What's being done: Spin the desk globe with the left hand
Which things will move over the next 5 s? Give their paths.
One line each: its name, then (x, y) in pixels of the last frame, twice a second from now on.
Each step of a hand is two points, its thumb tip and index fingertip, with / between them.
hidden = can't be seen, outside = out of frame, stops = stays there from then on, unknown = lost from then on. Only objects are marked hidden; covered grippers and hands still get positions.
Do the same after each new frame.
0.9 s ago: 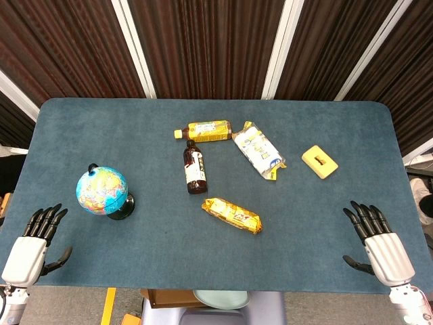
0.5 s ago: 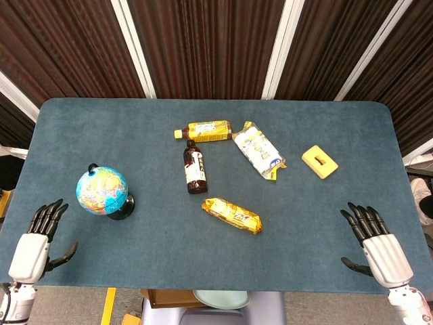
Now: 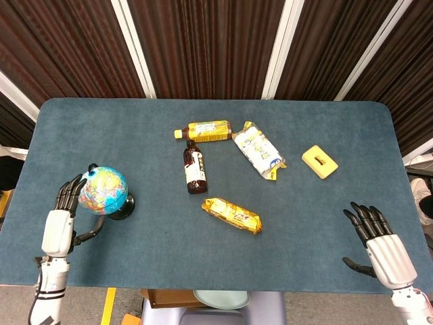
left hand: (104, 217)/(87, 179) (112, 208)/(95, 170) (110, 203)/(95, 165) (105, 203)/(85, 167) (95, 204)/(73, 168) (88, 204)/(65, 168) (84, 202)/(60, 167) (81, 199)/(56, 164) (78, 195)/(52, 161) (96, 195)/(72, 159) (121, 194)/(102, 158)

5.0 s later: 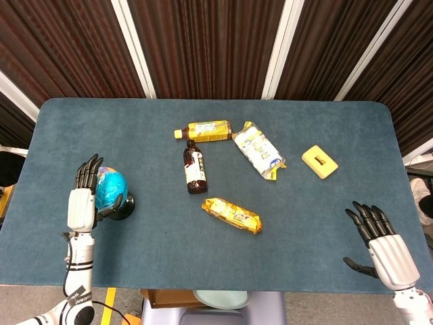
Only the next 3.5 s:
left hand: (122, 194)/(103, 158) (114, 195)/(94, 158) (105, 194)/(86, 160) (95, 197)/(71, 162) (88, 197)/(63, 163) (87, 195)/(63, 162) (86, 192)/(62, 160) (78, 192)/(53, 159)

